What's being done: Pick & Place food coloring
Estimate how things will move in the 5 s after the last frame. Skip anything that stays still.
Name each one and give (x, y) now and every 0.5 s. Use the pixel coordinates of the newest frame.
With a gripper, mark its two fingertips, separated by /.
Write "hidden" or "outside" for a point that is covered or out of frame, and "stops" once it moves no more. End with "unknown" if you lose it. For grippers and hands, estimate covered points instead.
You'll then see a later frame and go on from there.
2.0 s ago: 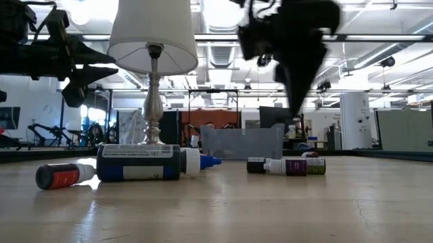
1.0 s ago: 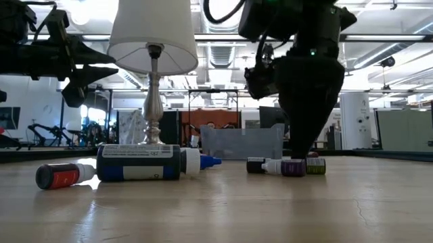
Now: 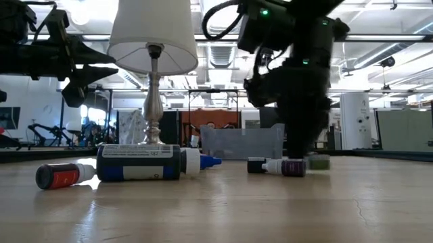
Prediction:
small green-label bottle: (313, 162) (237, 88) (225, 140) (229, 155) stops
robot's left gripper: (116, 72)/(116, 67) (116, 72)/(116, 67) (116, 72)/(116, 67) (116, 72)/(116, 67) (116, 72)/(116, 67) (116, 72)/(116, 67) (116, 72)/(116, 67) (117, 55)/(117, 49) (114, 59)/(114, 53) (135, 69)/(133, 64) (194, 98)/(196, 95)
robot's right gripper: (290, 167)/(292, 167) (229, 86)/(232, 87) (217, 139)/(220, 140) (213, 107)/(225, 109) (283, 113)/(285, 113) (289, 166)/(289, 161) (278, 166)/(278, 162) (269, 156)/(269, 152) (262, 142)/(266, 140) (297, 90)/(306, 92) (331, 81)/(338, 82)

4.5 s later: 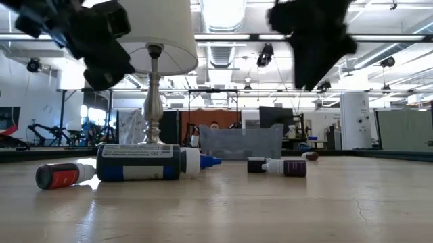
large red bottle: hidden hidden hidden hidden hidden hidden hidden (191, 121) (247, 87) (239, 118) (239, 134)
robot's left gripper: (135, 69)/(133, 64) (194, 98)/(196, 95) (196, 129)/(197, 127) (197, 144)/(201, 143) (174, 161)/(176, 161) (176, 161)/(178, 161) (177, 161)/(178, 161) (232, 97)/(234, 96) (249, 73)/(252, 71) (240, 103)/(244, 102) (239, 119)/(243, 118)
robot's right gripper: (297, 90)/(306, 92) (331, 81)/(338, 82) (342, 97)/(349, 99) (340, 98)/(348, 100) (339, 99)/(346, 100) (337, 98)/(344, 100) (336, 98)/(343, 99) (323, 74)/(331, 77) (330, 60)/(338, 63) (334, 66)/(341, 68) (336, 68)/(342, 69)

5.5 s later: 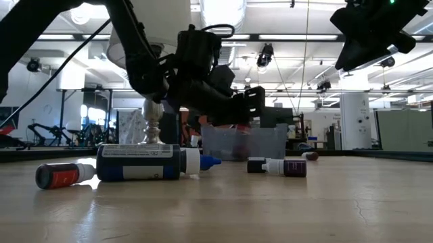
large red bottle: (241, 136) (239, 137) (235, 131) (232, 137) stops
robot's left gripper: (244, 120)/(250, 119) (237, 117)/(244, 116) (234, 113)/(242, 113) (227, 111)/(237, 111) (173, 91)/(182, 91) (154, 132)/(162, 133) (152, 156)/(161, 158) (156, 137)/(166, 134) (183, 137)/(193, 134) (189, 149)/(198, 148) (180, 153)/(188, 152)
robot's right gripper: (336, 68)/(343, 69) (336, 68)/(343, 70) (338, 71)/(344, 72) (338, 71)/(345, 72) (338, 71)/(345, 72) (337, 71)/(344, 73) (338, 73)/(345, 75) (339, 75)/(346, 77) (340, 77)/(347, 78) stops

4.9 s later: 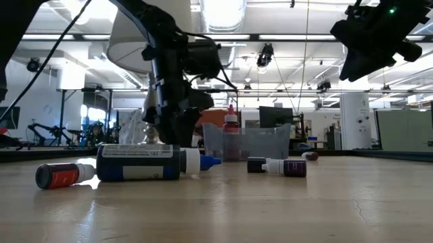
large dark bottle with purple tip: hidden hidden hidden hidden hidden (176, 114) (173, 104) (154, 133) (158, 132) stops
robot's left gripper: (179, 153)/(187, 153) (176, 142)/(184, 140) (171, 150)/(180, 148) (173, 159)/(182, 158) (175, 158)/(180, 158) (204, 89)/(208, 88) (172, 88)/(177, 87) (159, 117)/(164, 116) (166, 107)/(174, 106) (164, 114)/(171, 113) (160, 119)/(167, 118)
robot's right gripper: (341, 79)/(348, 80) (342, 81)/(349, 82) (344, 84)/(351, 85) (344, 84)/(351, 85) (344, 85)/(351, 85) (341, 80)/(348, 81) (339, 78)/(345, 78) (337, 77)/(343, 77) (337, 78)/(343, 78) (338, 79)/(344, 79) (326, 86)/(331, 88)

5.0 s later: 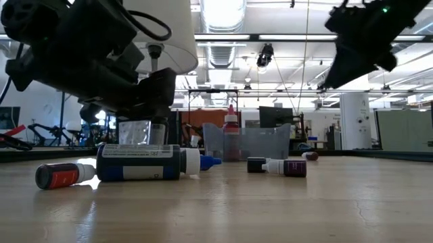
large dark bottle with purple tip: (158, 134) (156, 135) (153, 135) (150, 135) (147, 135) (149, 135) (150, 135) (151, 135) (165, 119) (187, 94) (225, 72)
robot's left gripper: (160, 119)/(167, 118) (154, 127)/(160, 126) (142, 136)/(152, 139) (137, 132)/(148, 136) (129, 140)/(139, 145) (102, 140)/(110, 144) (85, 143)/(92, 146) stops
robot's right gripper: (326, 86)/(331, 88) (269, 91)/(275, 98) (193, 80)/(208, 89) (171, 86)/(189, 94) (170, 86)/(187, 93) (155, 109)/(174, 115) (136, 117)/(156, 121) (144, 121)/(157, 123) (143, 117)/(155, 119) (149, 116)/(156, 117) (220, 57)/(226, 58)

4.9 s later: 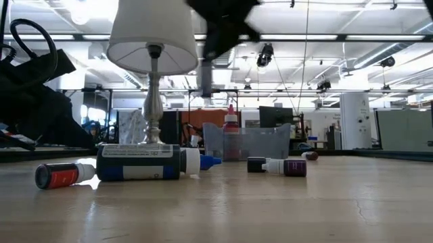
large dark bottle with purple tip: (207, 72) (249, 105) (265, 130) (268, 136) stops
small white-capped bottle: hidden hidden hidden hidden hidden hidden hidden (204, 164) (210, 163) stops
robot's left gripper: (83, 144)/(90, 147) (82, 146)/(89, 149) (77, 152)/(85, 155) (79, 153)/(88, 155) (98, 143)/(102, 147) (127, 142)/(121, 142) (122, 149)/(112, 149) (120, 162)/(110, 165) (128, 158)/(121, 161) (132, 158)/(127, 160) (132, 159)/(126, 162)
robot's right gripper: (202, 58)/(209, 60) (257, 91)/(263, 92) (262, 124)/(269, 124) (256, 120)/(269, 119) (273, 107)/(282, 105) (249, 115)/(247, 116) (179, 147)/(184, 143) (187, 162)/(189, 157) (188, 167)/(189, 163) (182, 162)/(184, 160) (180, 163)/(183, 161)

